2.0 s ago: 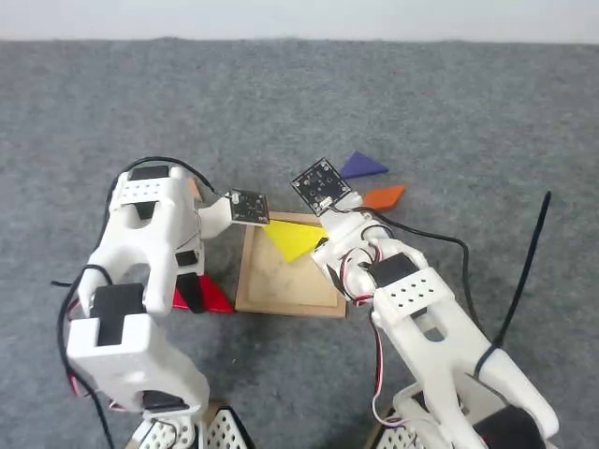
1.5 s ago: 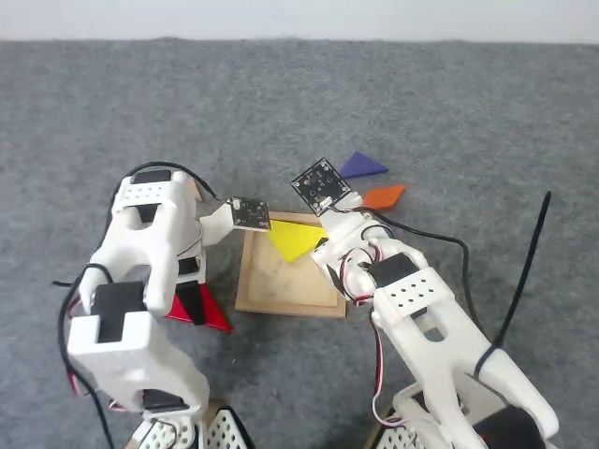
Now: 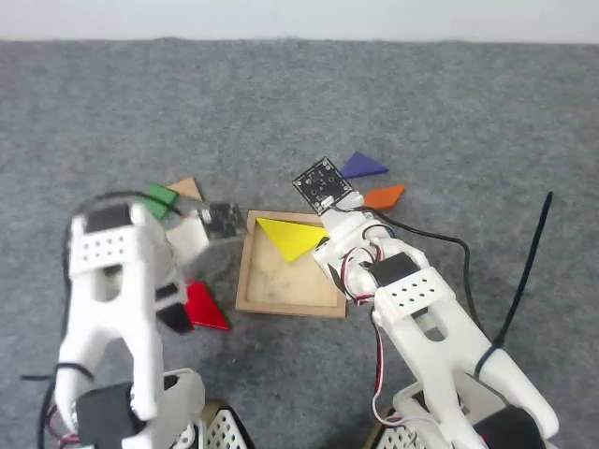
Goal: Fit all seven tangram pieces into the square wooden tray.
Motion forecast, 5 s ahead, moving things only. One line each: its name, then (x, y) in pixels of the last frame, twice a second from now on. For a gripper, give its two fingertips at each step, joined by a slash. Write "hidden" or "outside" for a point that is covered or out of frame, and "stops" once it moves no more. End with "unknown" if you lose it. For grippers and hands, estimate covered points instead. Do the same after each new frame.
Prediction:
red triangle: (194, 308) (191, 298) (177, 286) (173, 283) (173, 283) (173, 283) (174, 284) (176, 285) (177, 284) (179, 279) (184, 272)
left gripper: (187, 332)/(175, 290) (204, 311)/(180, 276) (201, 263)/(161, 266) (199, 253)/(151, 259) (224, 284)/(162, 279) (210, 285)/(153, 279) (197, 284)/(145, 279) (197, 284)/(148, 283) (195, 283)/(147, 284) (190, 275)/(153, 274) (189, 267)/(162, 263)

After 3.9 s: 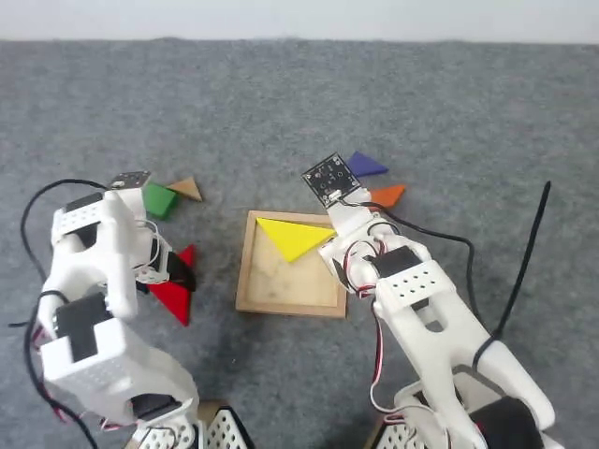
red triangle: (176, 285) (179, 280) (182, 274) (193, 264) (199, 268) (203, 278) (206, 289) (247, 260) (262, 259) (261, 255) (267, 258)
left gripper: (196, 284)/(146, 286) (191, 276)/(152, 276) (186, 268)/(158, 266) (202, 261)/(175, 254) (214, 264)/(189, 258) (218, 275)/(193, 269) (221, 286)/(197, 280) (255, 268)/(236, 262) (275, 259)/(255, 256) (275, 254)/(251, 252) (296, 261)/(256, 256)
right gripper: (355, 252)/(345, 259) (355, 252)/(345, 259) (355, 252)/(345, 259) (355, 252)/(345, 259) (355, 252)/(345, 259) (373, 246)/(363, 252) (391, 239)/(380, 244) (409, 234)/(398, 238) stops

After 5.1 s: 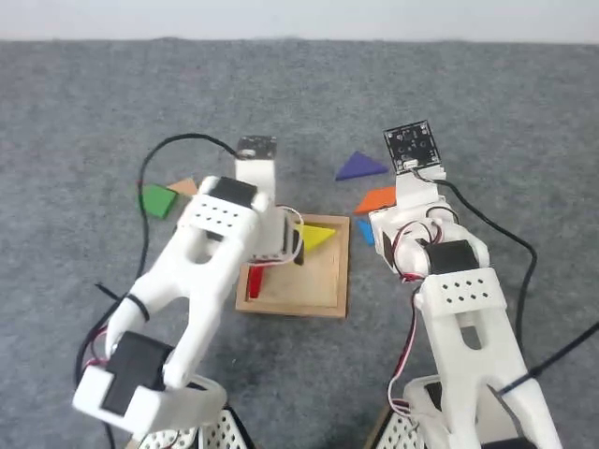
left gripper: (300, 262)/(257, 256) (266, 255)/(226, 255) (207, 244)/(175, 256) (143, 233)/(121, 258) (134, 231)/(112, 259) (134, 231)/(112, 259) (134, 231)/(112, 259) (134, 231)/(112, 259) (134, 231)/(112, 259) (134, 231)/(112, 259) (145, 230)/(121, 256)
right gripper: (406, 234)/(395, 238) (406, 234)/(394, 238) (374, 244)/(364, 249) (309, 264)/(302, 271) (277, 268)/(272, 277) (280, 262)/(274, 271) (286, 260)/(279, 268) (286, 262)/(278, 270) (285, 257)/(278, 265) (280, 255)/(273, 264) (315, 240)/(306, 247)

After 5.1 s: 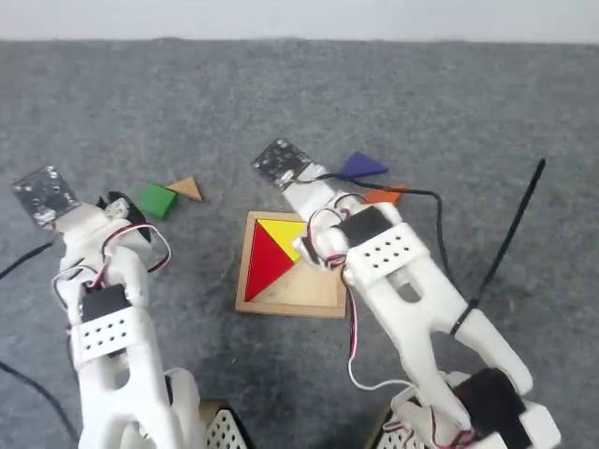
purple triangle: (360, 166) (360, 166) (360, 166) (360, 166) hidden hidden hidden hidden (357, 190) (356, 190) (347, 193)
left gripper: (148, 230)/(124, 255) (159, 223)/(129, 243) (167, 204)/(134, 220) (176, 200)/(142, 214) stops
right gripper: (324, 236)/(314, 243) (356, 222)/(346, 228) (360, 219)/(350, 226) (365, 200)/(354, 210) (360, 163)/(354, 190) (358, 158)/(355, 191) (358, 161)/(356, 191) (360, 160)/(356, 187) (358, 162)/(357, 189) (354, 169)/(360, 197) (350, 174)/(360, 199)

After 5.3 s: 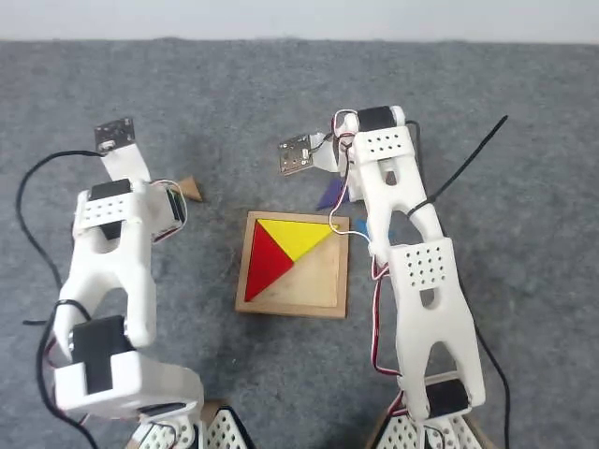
purple triangle: (340, 195) (336, 196) (337, 196) (338, 196) (340, 195) (343, 178) hidden (373, 223) (356, 268) hidden hidden
right gripper: (345, 177)/(358, 200) (340, 179)/(349, 202) (329, 182)/(339, 208) (331, 182)/(340, 207) (334, 181)/(342, 206) (348, 164)/(347, 188) (389, 160)/(371, 172) (380, 212)/(359, 222) (360, 261)/(339, 271) (352, 269)/(330, 276) (344, 278)/(321, 281)

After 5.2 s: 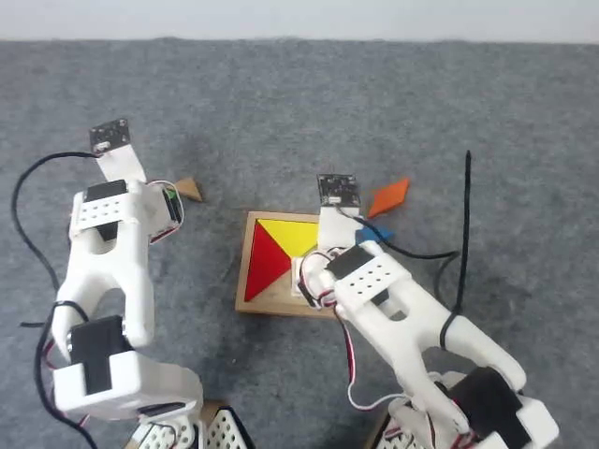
right gripper: (341, 282)/(317, 283) (347, 271)/(326, 283) (339, 270)/(338, 296) (335, 272)/(340, 301) (332, 274)/(339, 304) (330, 277)/(336, 306) (329, 280)/(331, 307) (326, 279)/(320, 301) (328, 274)/(315, 293) (335, 265)/(322, 281) (341, 257)/(328, 271)

